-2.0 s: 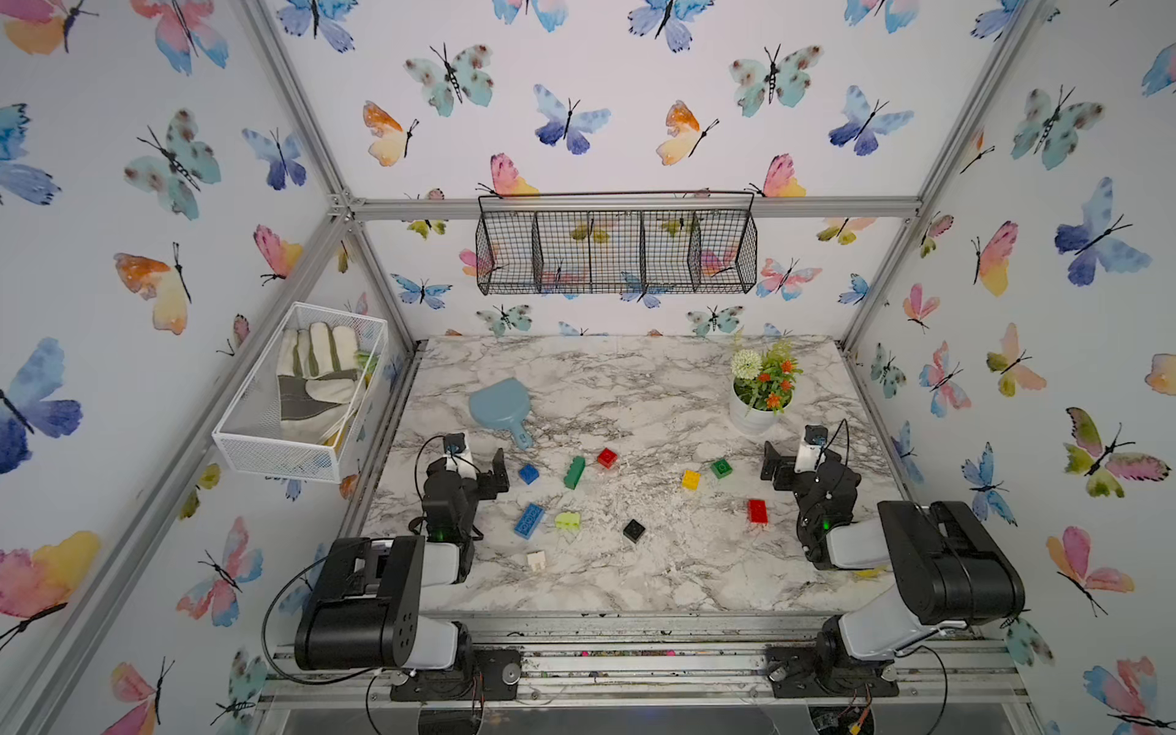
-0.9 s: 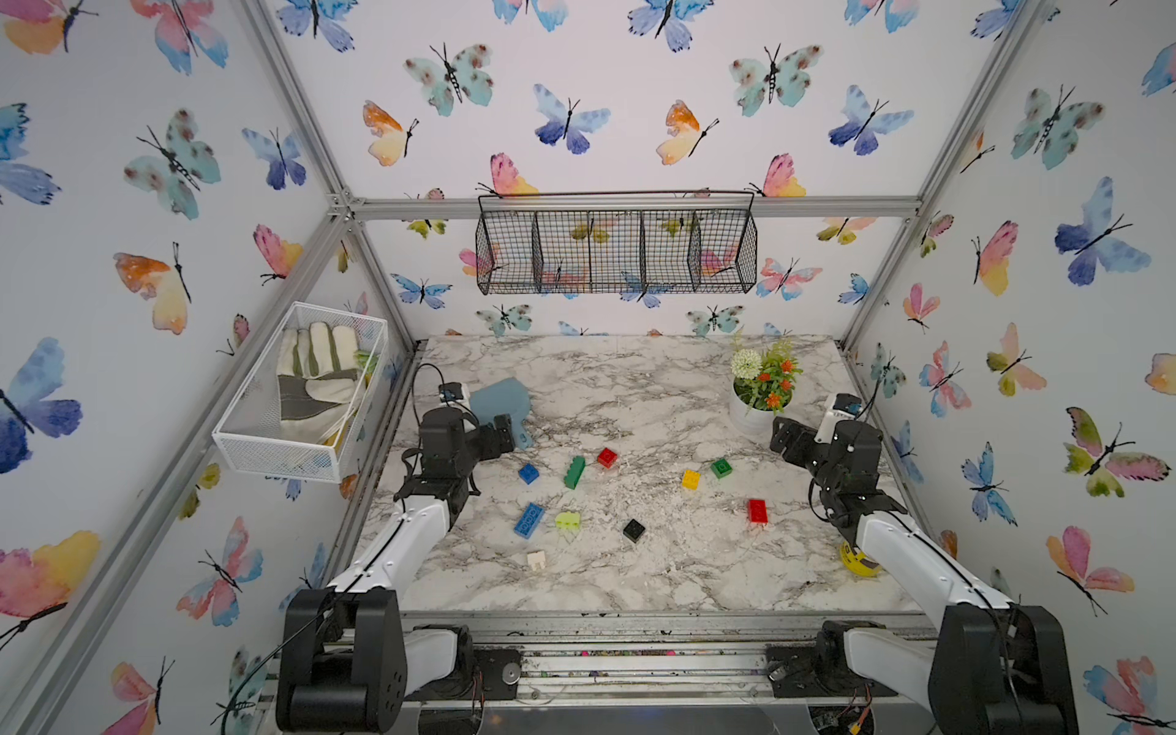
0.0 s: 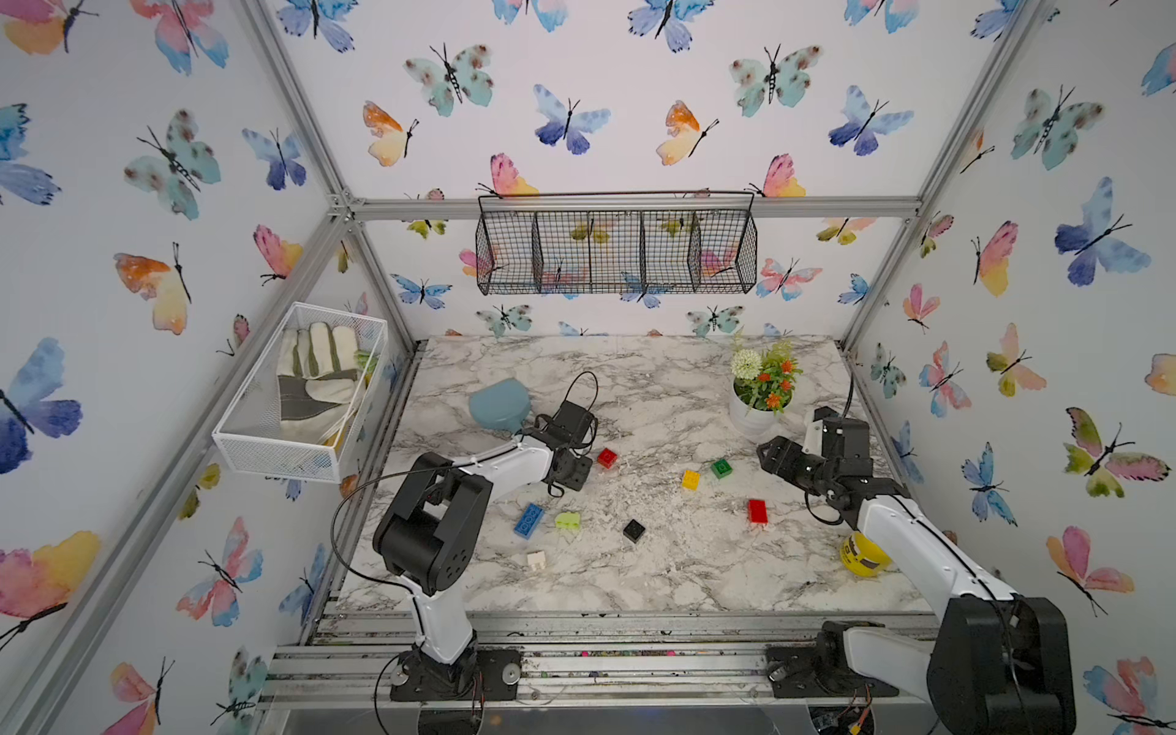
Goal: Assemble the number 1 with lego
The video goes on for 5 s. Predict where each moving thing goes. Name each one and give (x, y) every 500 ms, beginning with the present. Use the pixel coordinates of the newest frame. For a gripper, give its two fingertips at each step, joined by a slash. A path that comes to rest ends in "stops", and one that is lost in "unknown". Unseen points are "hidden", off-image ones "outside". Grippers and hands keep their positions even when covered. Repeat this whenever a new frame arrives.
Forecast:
long green lego brick: hidden hidden hidden hidden hidden (645, 487) (647, 485) (641, 496) (634, 491) (634, 485) (627, 509)
robot's left gripper: (560, 466)/(581, 475) (564, 471)/(574, 477) (605, 470)/(611, 482) (624, 477)/(628, 490) (631, 477)/(634, 490) (624, 462)/(634, 501) (602, 451)/(616, 496) (626, 483)/(629, 519) (626, 486)/(628, 505) (623, 479)/(625, 497) (611, 503)/(614, 519)
robot's right gripper: (761, 448)/(787, 462) (763, 445)/(790, 459) (703, 443)/(723, 440) (655, 485)/(667, 468) (637, 491)/(643, 481) (636, 489)/(641, 481) (652, 496)/(654, 481) (648, 508)/(647, 489) (642, 503)/(641, 484) (641, 502)/(642, 471) (695, 468)/(716, 462)

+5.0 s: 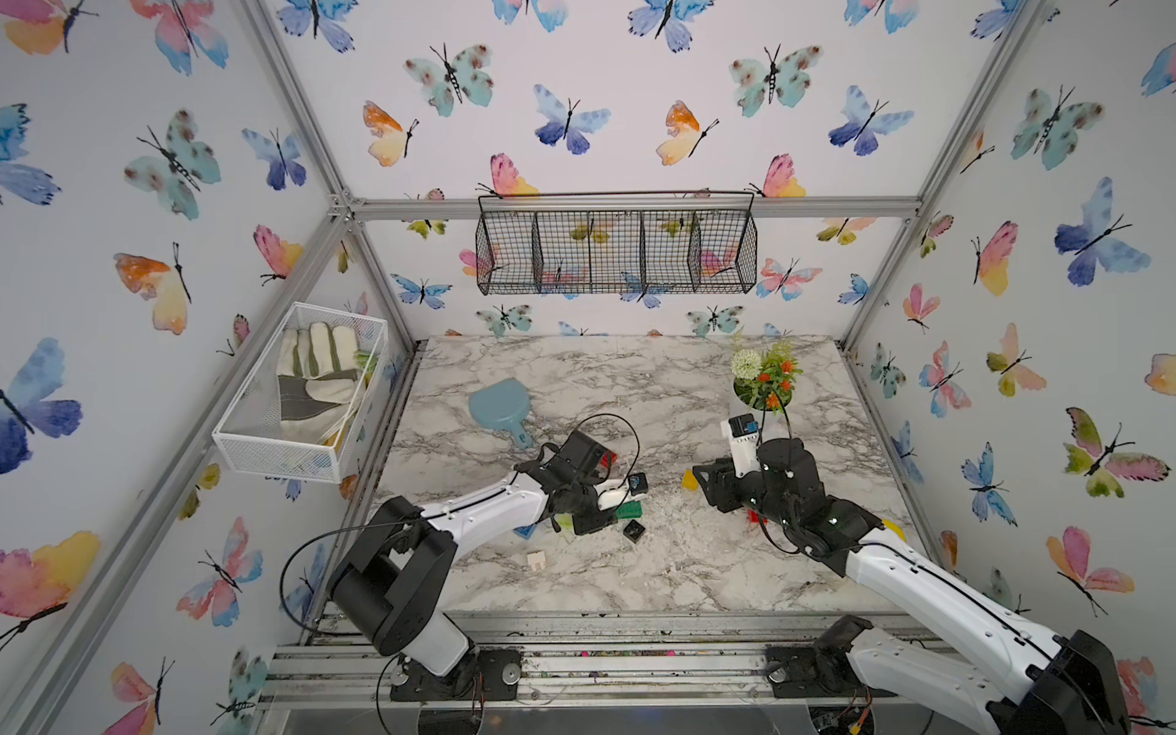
robot's left gripper: (611, 503)/(614, 519) (618, 494)/(621, 510) (618, 484)/(624, 515) (534, 434)/(570, 446) (516, 451)/(554, 449) (517, 453)/(554, 451) stops
robot's right gripper: (695, 468)/(716, 462) (707, 464)/(730, 462) (701, 470)/(724, 463) (644, 520)/(659, 499) (629, 540)/(641, 521) (630, 539)/(639, 522) (628, 533)/(634, 521) (652, 495)/(658, 482) (643, 473)/(649, 461) (642, 486)/(647, 474) (625, 489)/(632, 478)

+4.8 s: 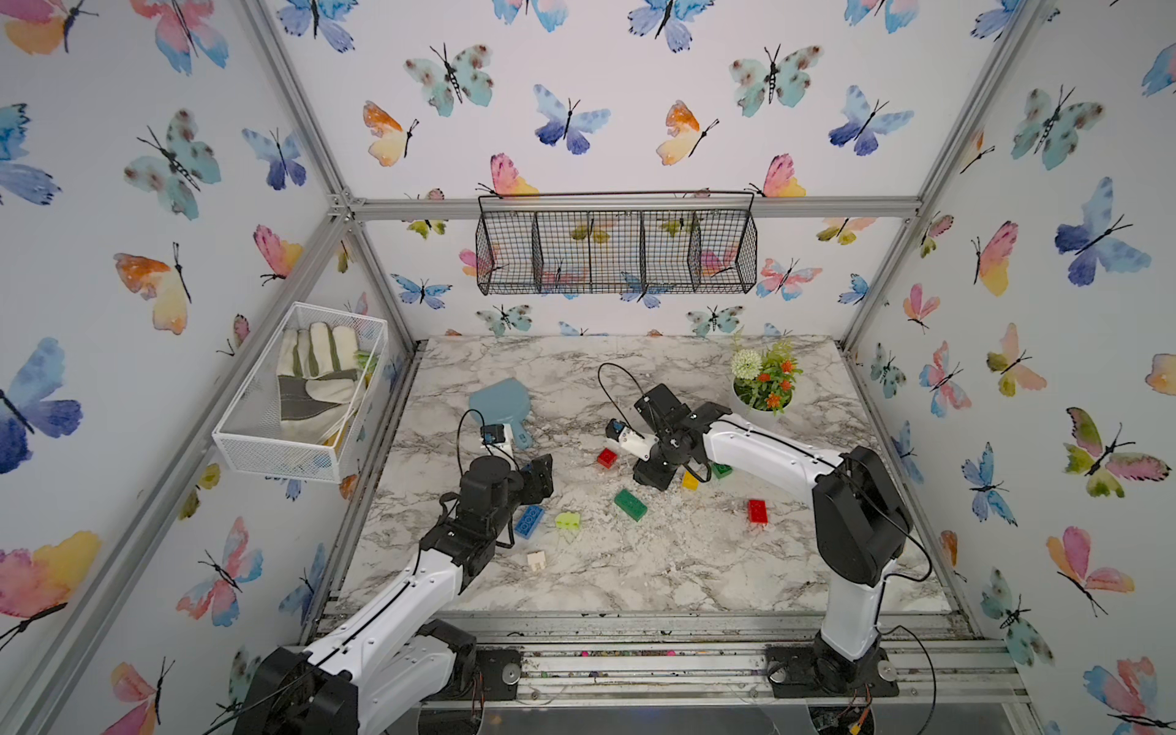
long green lego brick: (630, 503) (630, 503) (630, 503) (630, 504) (630, 505) (623, 509) (614, 524) stops
robot's left gripper: (513, 462)/(549, 457) (511, 460)/(546, 454) (510, 460)/(545, 454) (507, 461)/(543, 454) (505, 461)/(540, 453) (500, 459)/(536, 451) (499, 460)/(534, 452) (497, 465)/(533, 458) (509, 486)/(544, 481) (514, 528)/(549, 516) (518, 556)/(552, 544)
robot's right gripper: (636, 478)/(643, 466) (625, 496)/(633, 485) (626, 501)/(634, 490) (624, 503)/(632, 493) (624, 505)/(633, 495) (617, 512)/(624, 500) (612, 539)/(615, 514) (621, 546)/(631, 509) (641, 481)/(667, 471) (664, 465)/(690, 462) (665, 475)/(691, 471)

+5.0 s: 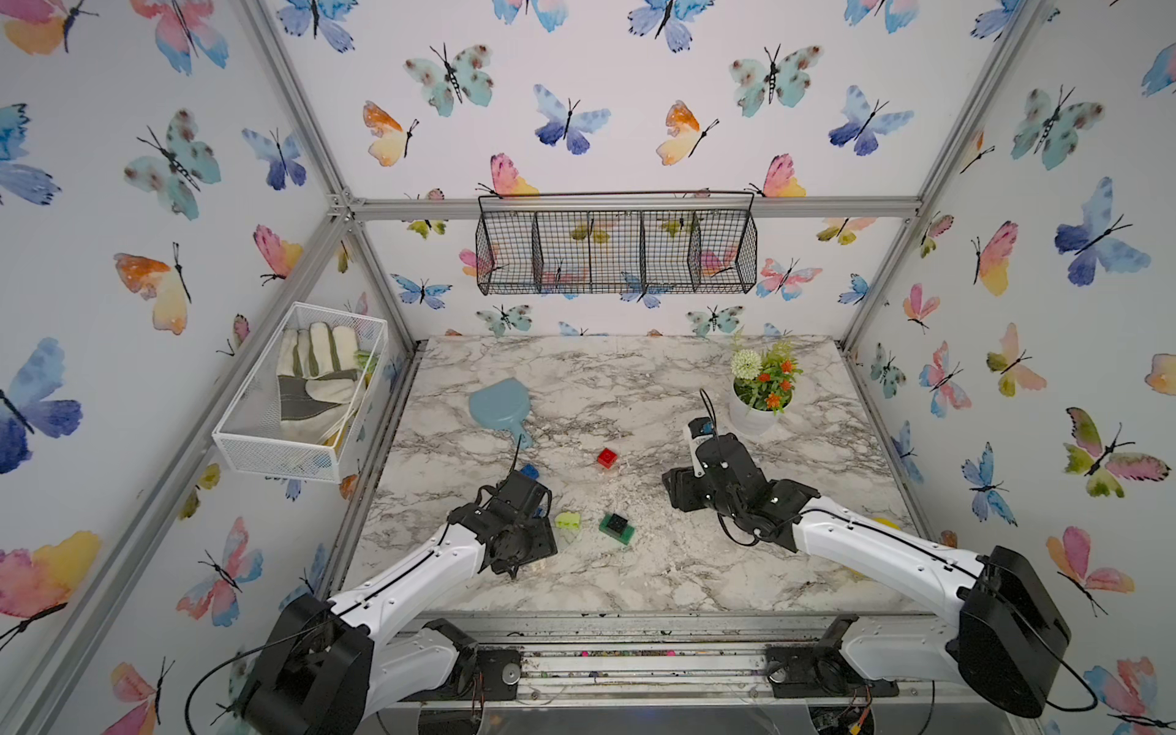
robot's left gripper: (518, 556)/(552, 544) (527, 561)/(547, 555) (537, 540)/(553, 534) (565, 476)/(572, 463) (567, 463)/(567, 447) (565, 460)/(564, 444) (563, 460)/(563, 444) (518, 476)/(529, 442) (497, 503)/(516, 474) stops
robot's right gripper: (665, 475)/(691, 471) (667, 477)/(692, 473) (663, 477)/(690, 472) (618, 474)/(636, 459) (571, 479)/(589, 464) (557, 459)/(573, 449) (557, 457)/(567, 450) (593, 470)/(605, 461) (611, 510)/(619, 496) (612, 524)/(619, 510) (610, 520)/(617, 506)

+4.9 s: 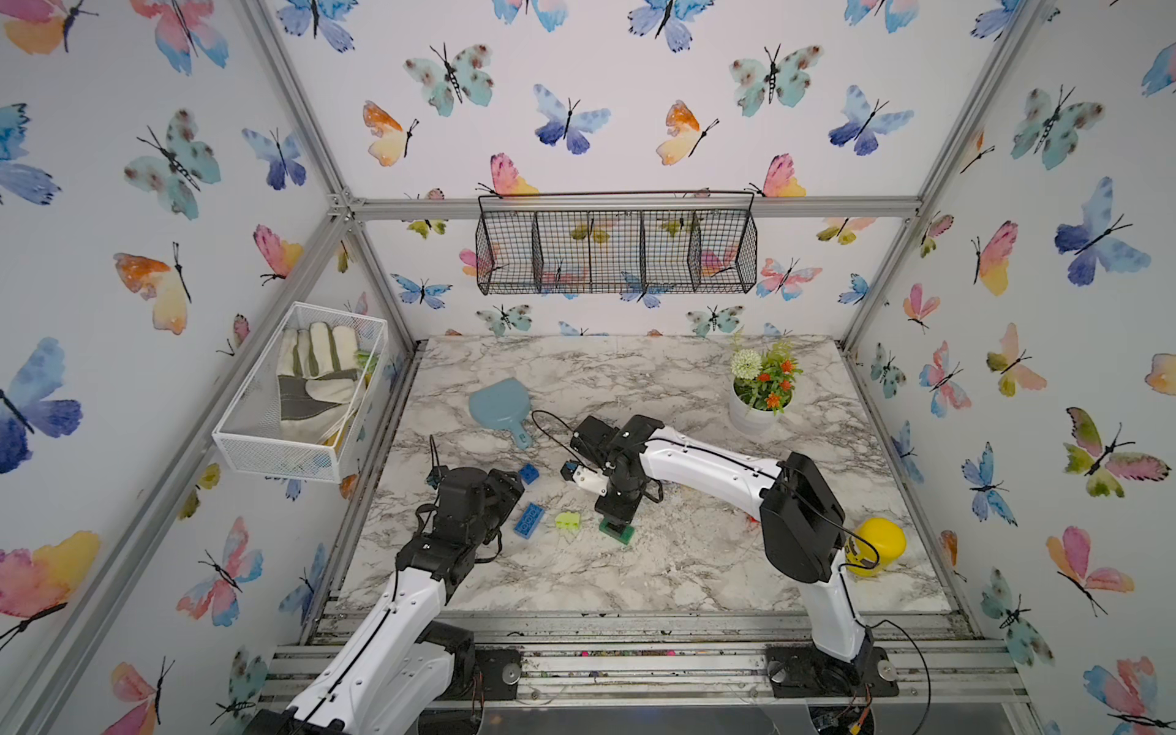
robot's left gripper: (498, 504)/(517, 476) (498, 504)/(517, 476) (498, 504)/(517, 476) (499, 505)/(518, 477) (498, 505)/(517, 477) (497, 506)/(516, 478) (497, 506)/(516, 478) (535, 482)/(560, 467) (599, 501)/(618, 500) (602, 513)/(617, 513) (603, 515)/(613, 514)
robot's right gripper: (609, 519)/(616, 505) (611, 523)/(618, 510) (611, 526)/(619, 512) (609, 528)/(616, 515) (608, 528)/(616, 515) (606, 528)/(618, 514) (589, 532)/(617, 502) (610, 489)/(641, 476) (624, 514)/(641, 514) (617, 521)/(630, 522) (615, 520)/(627, 521)

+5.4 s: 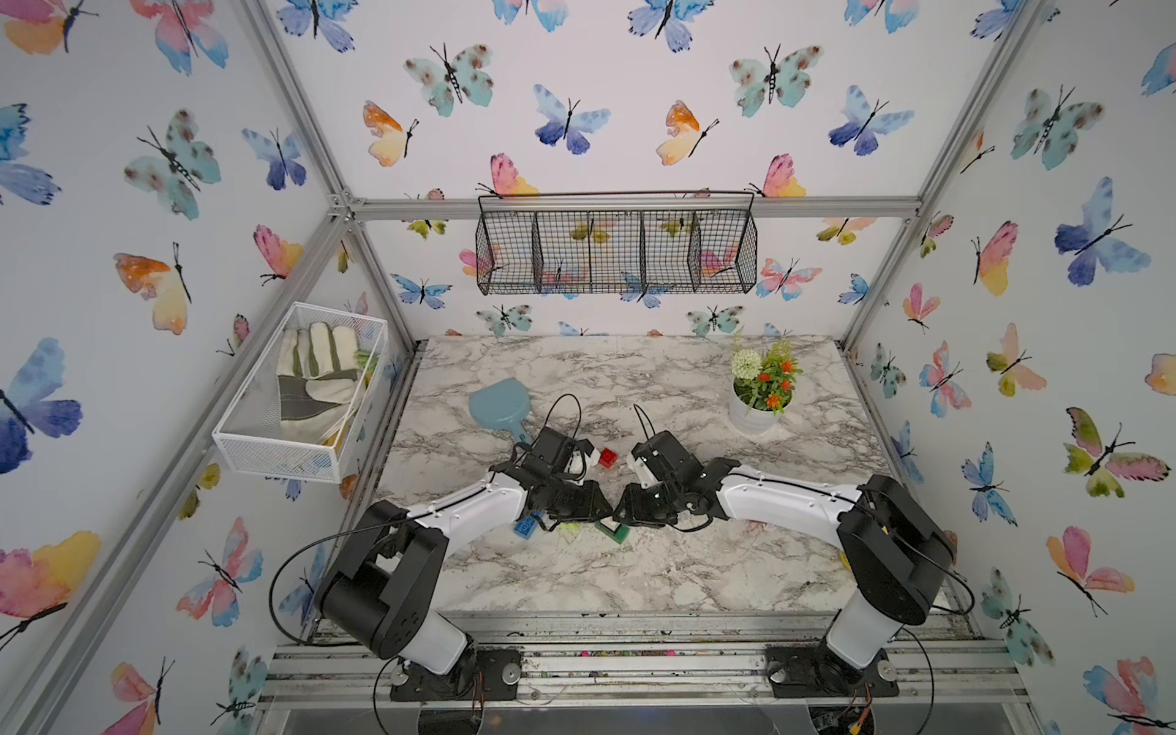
robot's left gripper: (605, 513)/(612, 513) (604, 515)/(613, 515) (605, 516)/(613, 515) (603, 518)/(617, 517) (584, 473)/(607, 466) (549, 462)/(571, 450) (537, 463)/(559, 449) (525, 463)/(547, 449) (517, 471)/(540, 457) (511, 488)/(539, 475) (512, 489)/(543, 479)
robot's right gripper: (612, 516)/(623, 517) (614, 517)/(623, 518) (615, 517)/(623, 517) (611, 505)/(632, 503) (628, 498)/(646, 476) (609, 525)/(622, 497) (606, 533)/(614, 511) (614, 532)/(617, 517) (621, 544)/(619, 517) (620, 495)/(634, 466) (649, 460)/(671, 454)

